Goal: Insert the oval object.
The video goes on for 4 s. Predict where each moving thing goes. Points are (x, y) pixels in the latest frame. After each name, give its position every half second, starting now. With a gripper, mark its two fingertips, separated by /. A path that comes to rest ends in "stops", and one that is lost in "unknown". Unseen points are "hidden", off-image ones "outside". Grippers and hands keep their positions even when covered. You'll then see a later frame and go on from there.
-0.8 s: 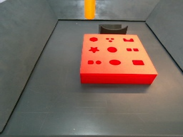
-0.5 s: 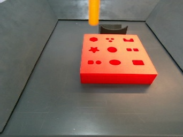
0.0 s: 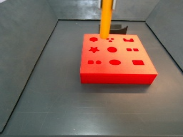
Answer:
orange oval peg: (106, 18) (115, 26) (124, 34) (132, 41) (134, 40) (128, 41) (122, 44) (118, 49) (116, 56)
gripper: (114, 8)/(98, 7) (123, 27)/(109, 24) (132, 32)/(120, 28) (138, 39)/(128, 34) (138, 39)/(132, 33) (129, 41)/(126, 34) (122, 43)/(121, 37) (118, 50)/(118, 43) (116, 58)/(116, 51)

